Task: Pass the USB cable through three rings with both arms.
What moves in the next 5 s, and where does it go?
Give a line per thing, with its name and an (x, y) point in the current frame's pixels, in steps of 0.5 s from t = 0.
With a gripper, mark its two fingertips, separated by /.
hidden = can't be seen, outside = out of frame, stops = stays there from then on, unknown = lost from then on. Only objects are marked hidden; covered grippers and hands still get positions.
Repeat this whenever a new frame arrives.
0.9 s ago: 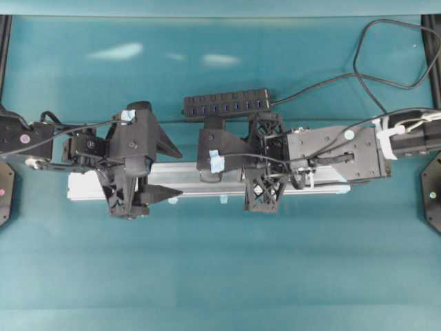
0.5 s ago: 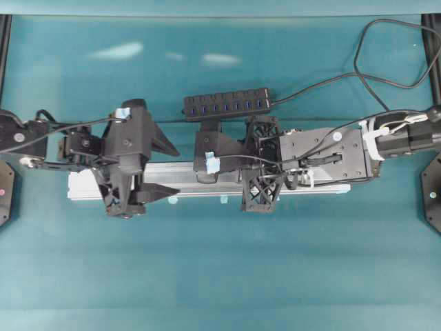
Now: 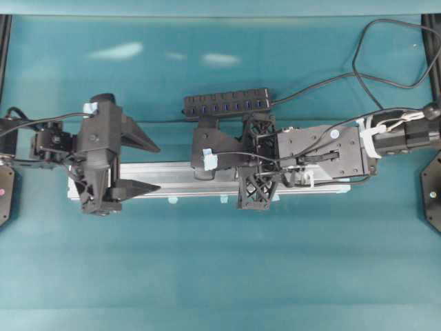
black USB cable: (366, 90) (360, 90) (357, 90) (356, 90) (355, 90) (355, 90) (355, 90) (355, 90) (355, 90) (352, 91) (349, 92)
robot's left gripper: (159, 146)/(159, 192) (155, 144)/(155, 188) (154, 141)/(156, 185) (157, 145)/(158, 188) (177, 142)/(180, 183) (197, 146)/(201, 185) (198, 149)/(202, 186) (200, 163)/(201, 172) (200, 164)/(201, 173) (195, 166)/(196, 175) (189, 166)/(189, 176)
robot's right gripper: (235, 167)/(235, 166) (225, 165)/(225, 163) (221, 166)/(221, 165) (210, 169)/(210, 167) (210, 170)/(210, 169) (207, 171)/(207, 170) (207, 171)/(207, 170) (208, 171)/(208, 170) (208, 174)/(208, 170) (211, 200)/(212, 156) (213, 193)/(215, 149)

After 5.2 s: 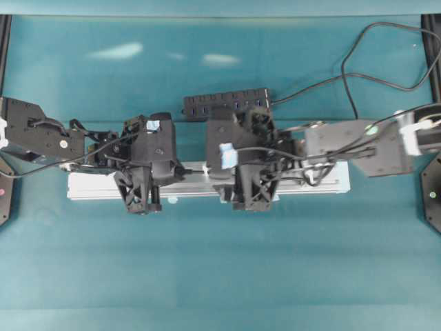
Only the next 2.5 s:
robot's right gripper: (213, 189)/(215, 143) (241, 182)/(242, 135) (266, 182)/(268, 133) (292, 182)/(295, 133) stops

